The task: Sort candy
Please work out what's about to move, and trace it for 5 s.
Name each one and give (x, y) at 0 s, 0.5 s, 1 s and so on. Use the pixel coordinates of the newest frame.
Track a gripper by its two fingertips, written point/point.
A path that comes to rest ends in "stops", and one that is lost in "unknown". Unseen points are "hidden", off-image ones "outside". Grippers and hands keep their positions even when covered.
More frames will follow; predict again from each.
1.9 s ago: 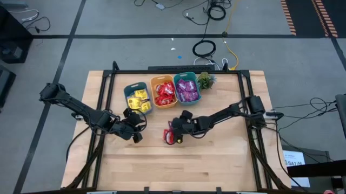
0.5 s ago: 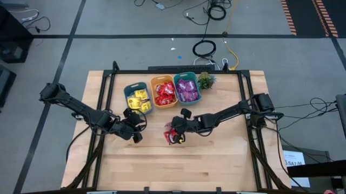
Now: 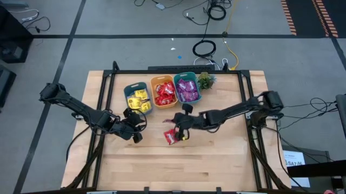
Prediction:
purple candy packet: (169, 121) (182, 92) (184, 91) (185, 90) (185, 90) (185, 90) hidden hidden hidden (185, 90) (185, 90)
red candy packet: (172, 136) (172, 136) (172, 136) (171, 136) (169, 137) (167, 128) (163, 101) (163, 95) stops
robot's left gripper: (145, 121)/(147, 125) (145, 121)/(147, 125) (145, 121)/(147, 125) (145, 121)/(147, 125) (145, 121)/(147, 125) (146, 121)/(147, 125) (146, 121)/(147, 124) (146, 121)/(147, 125) (148, 117)/(148, 121) (143, 113)/(143, 117) (136, 111)/(136, 115)
robot's right gripper: (171, 121)/(171, 121) (184, 85)/(184, 85) (187, 86)/(189, 83) (175, 121)/(177, 115) (169, 141)/(169, 136) (161, 129)/(161, 128) (160, 94)/(162, 90) (165, 95)/(169, 87) (185, 112)/(188, 104) (195, 130)/(197, 122) (197, 132)/(199, 124)

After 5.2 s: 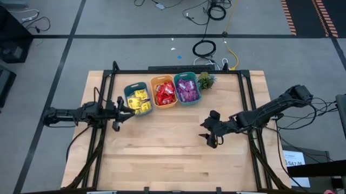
robot's left gripper: (136, 111)/(135, 115) (136, 113)/(136, 117) (136, 113)/(136, 117) (137, 113)/(136, 117) (137, 113)/(136, 117) (136, 110)/(136, 114) (134, 100)/(135, 103) stops
robot's right gripper: (198, 134)/(200, 126) (197, 133)/(199, 124) (200, 130)/(201, 122) (212, 121)/(210, 113) (217, 114)/(217, 107) (217, 118)/(216, 110) stops

